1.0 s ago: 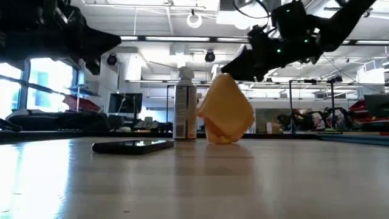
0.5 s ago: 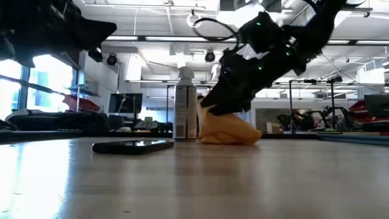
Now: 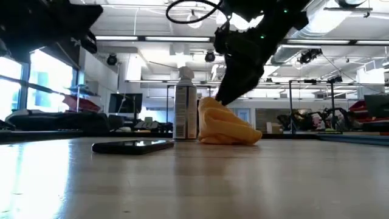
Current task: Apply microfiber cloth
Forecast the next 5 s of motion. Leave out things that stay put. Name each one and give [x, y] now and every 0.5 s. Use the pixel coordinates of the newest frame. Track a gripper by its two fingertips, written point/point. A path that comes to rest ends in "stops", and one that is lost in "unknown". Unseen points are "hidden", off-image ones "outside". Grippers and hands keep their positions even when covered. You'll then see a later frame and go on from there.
left gripper: [103, 10]/[101, 7] [97, 23]/[96, 19] [95, 36]/[93, 33] [103, 54]/[103, 51] [100, 47]/[98, 43] stops
right gripper: [222, 105]/[216, 100] [241, 79]/[238, 70] [260, 57]/[261, 47] [284, 54]/[284, 49] [289, 42]/[289, 38] [294, 49]/[295, 45] [300, 57]/[301, 52] stops

